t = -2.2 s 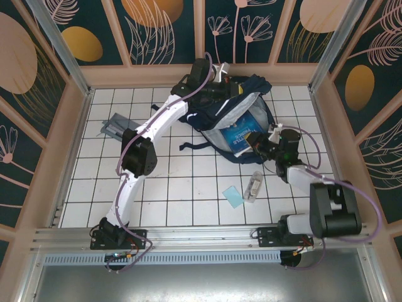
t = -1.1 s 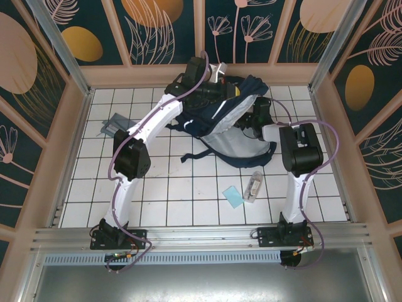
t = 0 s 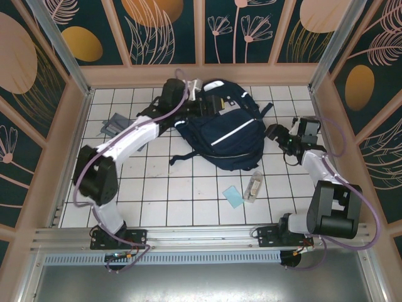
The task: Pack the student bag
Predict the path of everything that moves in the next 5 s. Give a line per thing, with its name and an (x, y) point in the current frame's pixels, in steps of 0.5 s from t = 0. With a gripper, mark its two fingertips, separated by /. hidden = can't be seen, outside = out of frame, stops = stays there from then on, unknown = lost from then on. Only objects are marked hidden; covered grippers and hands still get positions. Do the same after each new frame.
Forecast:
navy backpack: (223, 125) (217, 124) (212, 123) (210, 121) (210, 121) (210, 121) (208, 120) (205, 119) (205, 120) (207, 122) (208, 123)
robot's left gripper: (208, 108)/(222, 104) (183, 128)/(200, 122) (181, 111)/(199, 107) (172, 99)/(191, 99) (221, 120)/(237, 125) (225, 141)/(239, 151) (226, 144)/(226, 144) (222, 127)/(222, 128) (228, 122)/(228, 122) (233, 122)/(233, 122) (233, 122)/(234, 122)
robot's right gripper: (268, 131)/(279, 141) (247, 136)/(256, 144) (209, 147)/(217, 152) (228, 128)/(240, 131) (265, 132)/(274, 140) (267, 137)/(275, 145) (265, 137)/(271, 144) (250, 134)/(253, 138) (245, 127)/(244, 138) (246, 115)/(240, 125) (244, 117)/(238, 128)

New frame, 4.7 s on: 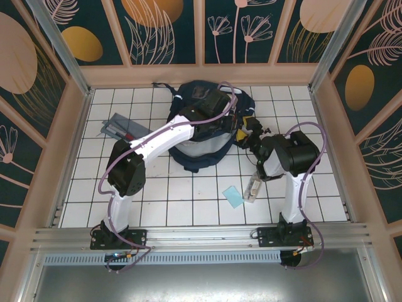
navy backpack: (208, 123) (208, 123) (206, 123) (201, 123) (199, 127) (197, 130) (202, 129) (220, 121) (234, 115) (238, 114) (239, 113)
robot's left gripper: (233, 123)/(233, 123) (233, 122)/(233, 122) (229, 122)/(230, 122) (219, 124)/(220, 124) (198, 121)/(198, 121) (192, 112)/(197, 113) (184, 123)/(196, 121) (215, 149)/(226, 147) (238, 148)/(248, 147) (244, 141)/(254, 142) (232, 146)/(244, 148)
robot's right gripper: (245, 117)/(239, 129) (244, 114)/(239, 124) (249, 120)/(245, 132) (238, 116)/(240, 127) (239, 126)/(239, 127) (230, 136)/(230, 137) (242, 123)/(242, 123) (264, 132)/(264, 132) (262, 130)/(262, 131) (268, 131)/(268, 131) (265, 133)/(265, 134)

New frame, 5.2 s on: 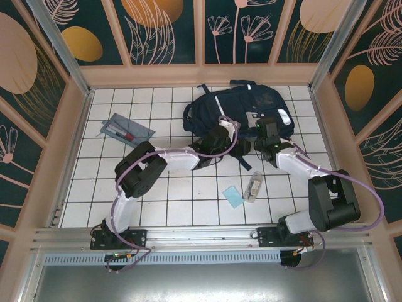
navy backpack: (239, 113) (238, 113) (242, 115) (246, 116) (232, 114) (233, 112) (235, 112) (236, 111) (227, 112) (212, 116) (208, 119)
robot's left gripper: (238, 141)/(249, 144) (249, 139)/(249, 140) (226, 147)/(227, 147) (209, 146)/(209, 146) (215, 156)/(215, 156) (229, 149)/(230, 149) (225, 155)/(226, 155) (209, 150)/(209, 150) (204, 151)/(205, 152) (224, 161)/(225, 161) (235, 155)/(235, 155)
robot's right gripper: (265, 133)/(265, 134) (264, 133)/(264, 134) (270, 135)/(270, 136) (276, 134)/(276, 135) (270, 105)/(273, 122) (243, 126)/(251, 143) (234, 144)/(234, 144) (240, 140)/(241, 140) (241, 134)/(242, 135) (252, 108)/(263, 117) (240, 134)/(249, 146)

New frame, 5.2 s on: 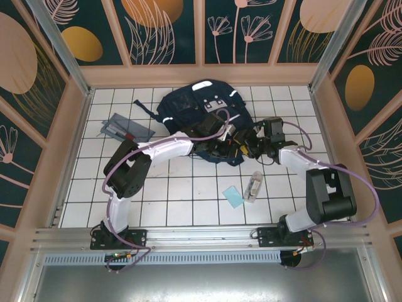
navy backpack: (207, 120) (210, 118) (211, 117) (217, 114) (223, 113) (221, 114) (220, 115) (221, 117) (222, 118) (212, 118) (210, 119)
robot's left gripper: (235, 154)/(235, 155) (207, 158)/(208, 158) (198, 152)/(199, 152) (239, 137)/(240, 137) (236, 149)/(236, 149) (207, 145)/(208, 145) (184, 129)/(201, 125) (182, 137)/(199, 131) (182, 132)/(198, 125) (175, 103)/(191, 95) (173, 101)/(191, 96)
robot's right gripper: (235, 139)/(240, 147) (246, 134)/(246, 135) (248, 120)/(254, 126) (247, 127)/(256, 140) (244, 134)/(245, 137) (241, 136)/(242, 137) (237, 135)/(247, 146) (252, 118)/(263, 124) (245, 137)/(256, 143) (198, 144)/(208, 148) (232, 111)/(242, 117)

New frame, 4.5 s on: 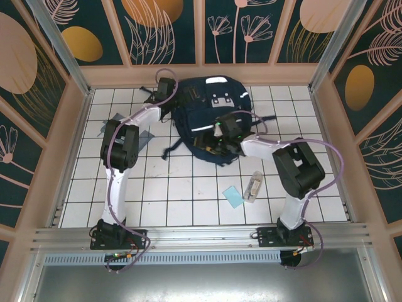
navy backpack: (212, 118) (210, 119) (209, 120) (208, 119) (203, 120) (198, 122) (194, 123) (193, 124) (192, 124) (191, 124) (199, 125)
robot's left gripper: (175, 103)/(191, 95) (173, 101)/(192, 96) (224, 116)/(239, 119) (225, 130)/(238, 134) (211, 141)/(212, 141) (206, 145)/(207, 145) (206, 146)/(206, 146) (204, 145)/(204, 145) (203, 146)/(203, 146) (202, 145)/(202, 145) (206, 146)/(206, 146)
robot's right gripper: (197, 144)/(207, 148) (233, 111)/(243, 117) (263, 132)/(272, 141) (263, 135)/(272, 143) (256, 125)/(262, 130) (224, 114)/(228, 114) (221, 128)/(224, 127) (219, 131)/(223, 129) (218, 134)/(224, 132) (222, 133)/(222, 133) (228, 134)/(233, 137)

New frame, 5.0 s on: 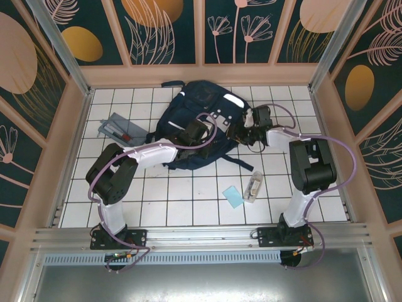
robot's left gripper: (206, 146)/(206, 146) (206, 145)/(207, 145) (207, 144)/(208, 144) (208, 144)/(208, 144) (211, 144)/(211, 144) (215, 138)/(215, 138) (215, 140)/(215, 140) stops
robot's right gripper: (228, 135)/(233, 137) (229, 130)/(235, 131) (228, 129)/(233, 130) (226, 124)/(231, 126) (231, 125)/(231, 125) (234, 132)/(236, 133) (233, 124)/(237, 125) (229, 120)/(234, 121) (229, 122)/(233, 123) (232, 126)/(236, 127) (233, 128)/(237, 129)

